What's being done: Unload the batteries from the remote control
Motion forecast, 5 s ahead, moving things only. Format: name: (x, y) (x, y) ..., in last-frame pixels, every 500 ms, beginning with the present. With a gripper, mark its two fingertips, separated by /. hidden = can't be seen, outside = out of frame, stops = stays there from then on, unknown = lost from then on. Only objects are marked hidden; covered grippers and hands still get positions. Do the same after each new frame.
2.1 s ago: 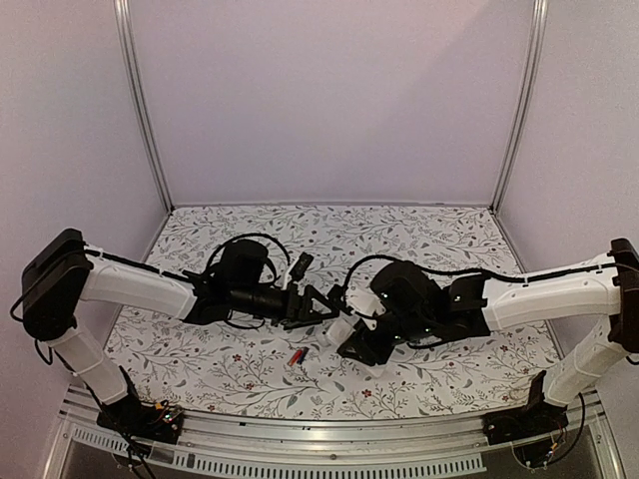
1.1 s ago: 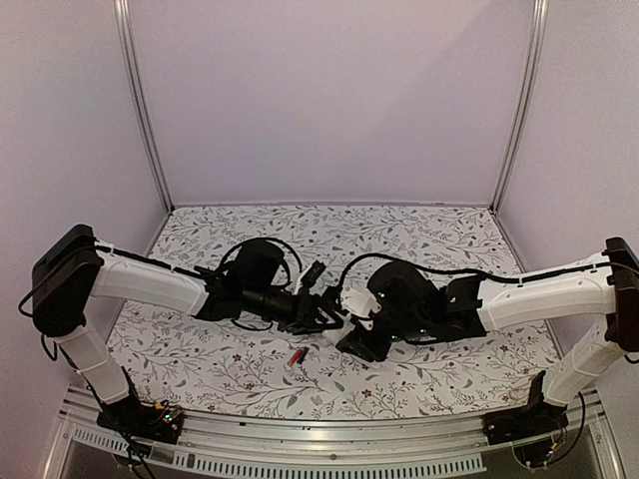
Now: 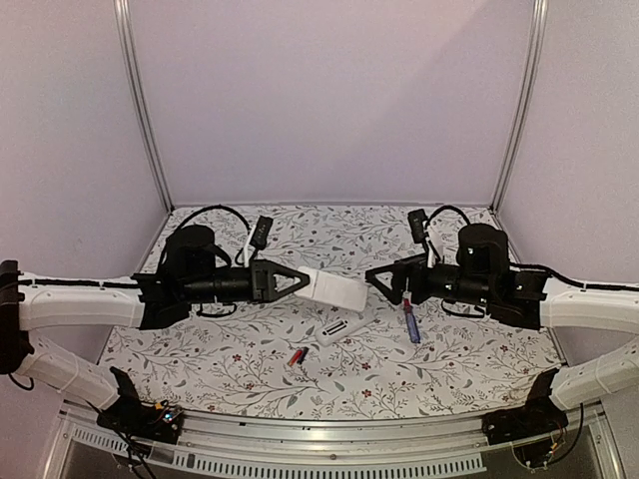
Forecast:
white remote with red batteries: (332, 289) (331, 270) (336, 279) (336, 280) (337, 282) (337, 284) (344, 289) (358, 297) (368, 325) (364, 348) (363, 356)
robot's left gripper: (305, 279)/(307, 278) (301, 261)/(302, 261) (310, 271)/(310, 271) (308, 269)/(309, 269) (304, 268)/(307, 268) (303, 272)/(304, 271) (299, 268)/(299, 268) (293, 274)/(295, 274) (274, 287)/(289, 285) (275, 292)/(293, 291) (277, 296)/(295, 296)
robot's right gripper: (366, 276)/(392, 266) (362, 278)/(370, 273) (358, 279)/(360, 278) (359, 277)/(360, 277) (362, 278)/(363, 278) (363, 281)/(364, 281) (371, 287)/(372, 287) (378, 292)/(380, 293) (383, 320)/(386, 320) (379, 352)/(382, 352) (372, 344)/(382, 345)

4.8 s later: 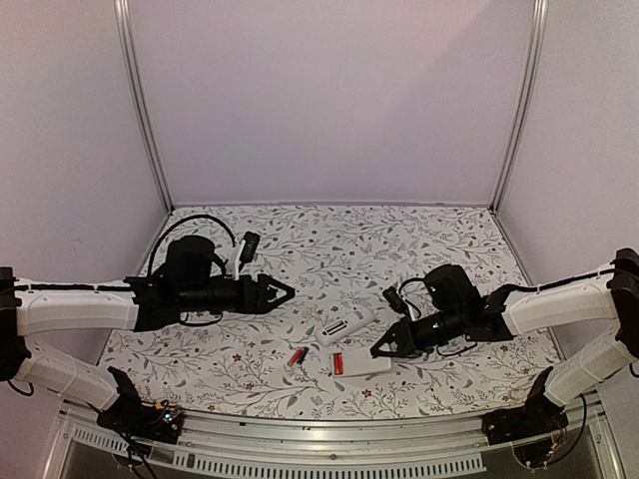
blue and red screwdriver: (409, 313) (409, 313) (409, 313) (409, 313) (409, 313) (409, 312) (396, 303) (352, 284) (326, 291) (313, 296) (311, 293)
robot's left gripper: (276, 294)/(294, 293) (279, 297)/(296, 298) (264, 258)/(283, 259) (230, 211)/(253, 215) (220, 222)/(245, 226) (217, 220)/(243, 224) (225, 223)/(248, 227) (273, 244)/(279, 255) (284, 260)/(286, 267) (285, 260)/(286, 263) (287, 264)/(287, 266)
robot's right gripper: (373, 351)/(377, 352) (376, 343)/(391, 344) (388, 318)/(416, 317) (404, 321)/(429, 319) (405, 328)/(424, 326) (410, 330)/(419, 329) (410, 319)/(416, 318) (361, 314)/(366, 310) (338, 323)/(342, 318) (332, 326)/(336, 321) (330, 321)/(333, 317)

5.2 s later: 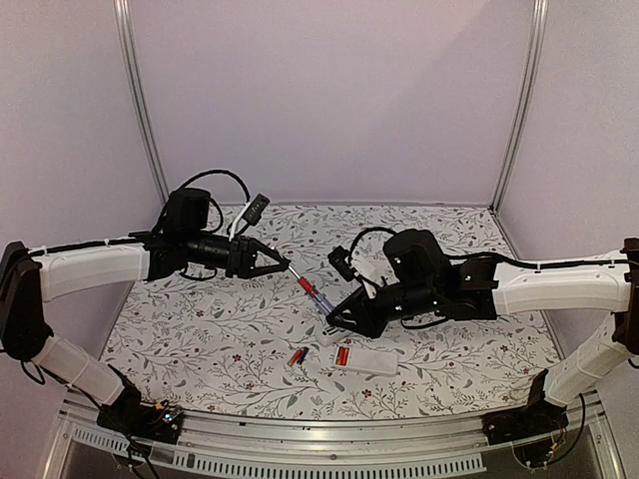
blue and red screwdriver: (310, 290) (309, 288) (304, 261) (306, 245) (310, 237) (309, 231) (307, 224) (314, 221) (338, 221) (382, 248) (407, 262)
robot's left gripper: (287, 265)/(287, 266) (288, 264)/(287, 264) (274, 246)/(274, 246) (265, 214)/(265, 214) (271, 211)/(270, 211) (263, 202)/(262, 203) (263, 199)/(262, 199) (264, 197)/(264, 198) (279, 205)/(278, 214) (320, 288)/(333, 300) (357, 317)/(371, 330)
robot's right gripper: (328, 320)/(332, 315) (329, 317)/(333, 313) (337, 276)/(367, 259) (334, 255)/(351, 244) (320, 247)/(323, 234) (325, 241)/(325, 229) (327, 234)/(326, 228) (327, 232)/(326, 229) (338, 233)/(339, 231) (397, 257)/(403, 257) (412, 266)/(419, 267)

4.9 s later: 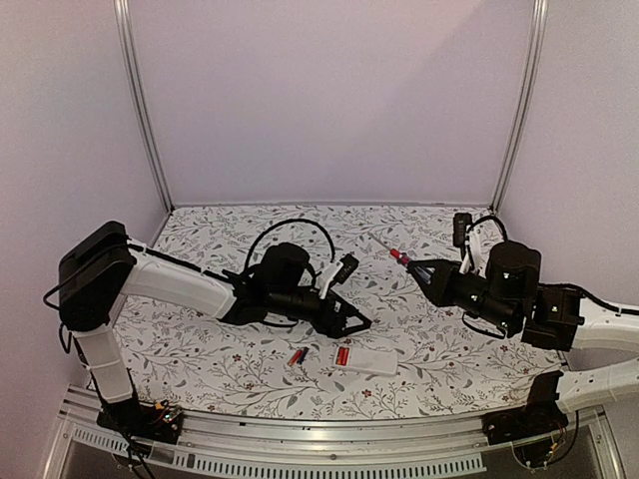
blue and red screwdriver: (406, 261) (408, 263) (408, 264) (408, 265) (408, 266) (408, 267) (409, 270) (410, 293) (406, 326) (390, 355) (384, 357)
robot's left gripper: (356, 313)/(369, 325) (352, 333)/(367, 348) (345, 345)/(359, 363) (335, 350)/(348, 372) (336, 343)/(351, 370) (341, 352)/(353, 381) (334, 347)/(349, 377) (336, 353)/(347, 381) stops
robot's right gripper: (411, 264)/(417, 265) (414, 266)/(420, 267) (413, 267)/(420, 268) (413, 268)/(420, 269) (414, 271)/(420, 271) (414, 271)/(421, 272) (414, 272)/(421, 273) (422, 286)/(429, 287) (407, 336)/(413, 334) (391, 365)/(397, 363) (388, 357)/(395, 355)

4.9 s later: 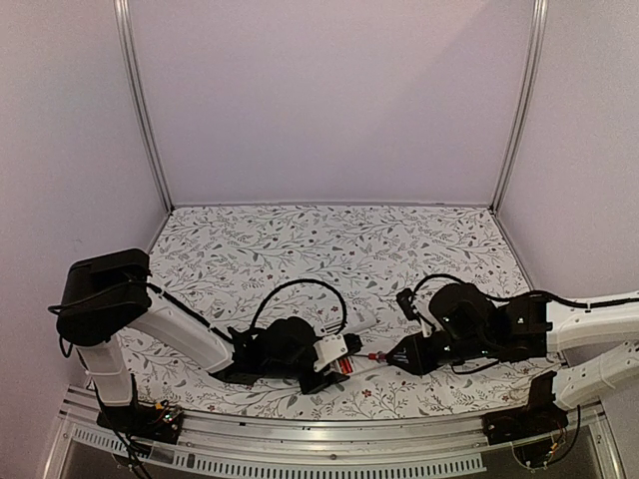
blue and red screwdriver: (384, 357) (384, 357) (382, 357) (378, 356) (373, 361) (370, 370) (374, 366) (389, 331) (383, 325) (378, 329) (377, 332)
robot's left gripper: (339, 355)/(346, 376) (339, 355)/(346, 376) (339, 355)/(346, 376) (339, 355)/(346, 376) (339, 355)/(346, 376) (338, 354)/(345, 375) (337, 351)/(346, 378) (323, 325)/(344, 360) (308, 272)/(322, 305) (360, 301)/(364, 331) (356, 324)/(357, 348)
robot's right gripper: (388, 358)/(395, 356) (388, 356)/(395, 354) (386, 357)/(393, 355) (380, 355)/(389, 353) (374, 356)/(383, 355) (372, 383)/(380, 383) (369, 377)/(375, 378) (393, 334)/(399, 334) (389, 339)/(390, 338) stops

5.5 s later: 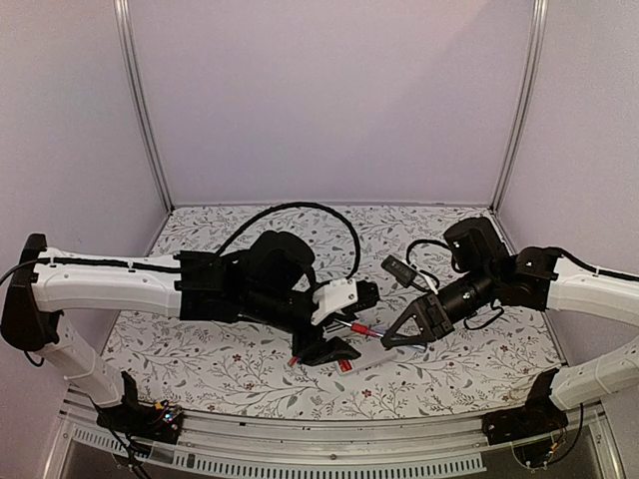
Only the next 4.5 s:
robot's left gripper: (354, 321)/(358, 357) (358, 319)/(360, 341) (360, 325)/(361, 339) (360, 335)/(361, 341) (350, 337)/(351, 340) (347, 331)/(348, 333) (347, 332)/(347, 334) (342, 319)/(346, 334) (321, 326)/(339, 344) (328, 353)/(340, 378)
robot's right gripper: (384, 342)/(385, 341) (382, 341)/(383, 341) (382, 342)/(384, 341) (384, 345)/(385, 345) (381, 331)/(388, 323) (375, 328)/(376, 321) (371, 327)/(371, 323) (370, 323)/(371, 321) (392, 325)/(398, 324) (384, 335)/(390, 333)

